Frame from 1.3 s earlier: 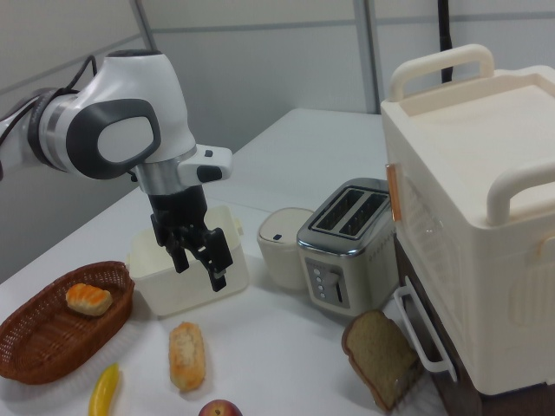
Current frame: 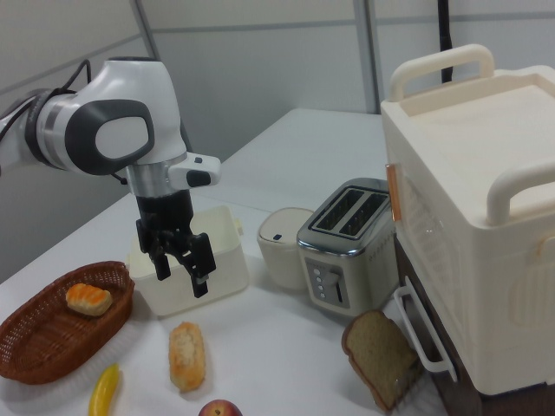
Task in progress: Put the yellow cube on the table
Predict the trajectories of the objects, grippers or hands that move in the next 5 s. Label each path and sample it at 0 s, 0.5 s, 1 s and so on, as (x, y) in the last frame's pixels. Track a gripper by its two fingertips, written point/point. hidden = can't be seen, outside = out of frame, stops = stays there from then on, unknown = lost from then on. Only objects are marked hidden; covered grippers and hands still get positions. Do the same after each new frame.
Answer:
gripper: (201, 295)/(167, 280) (204, 299)/(169, 284) (209, 293)/(158, 291) (211, 292)/(158, 294) (205, 297)/(162, 286) (198, 298)/(168, 278) (272, 339)/(226, 316) outside/(300, 400) outside outside outside

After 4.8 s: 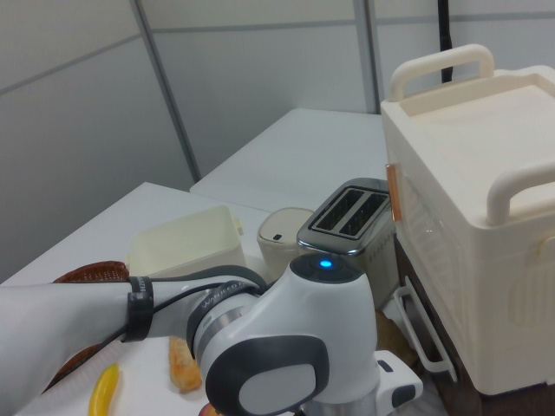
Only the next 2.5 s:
gripper: outside outside (290, 374)/(262, 366) (225, 341)/(207, 332) (228, 336)/(202, 320) (223, 310)/(196, 293)

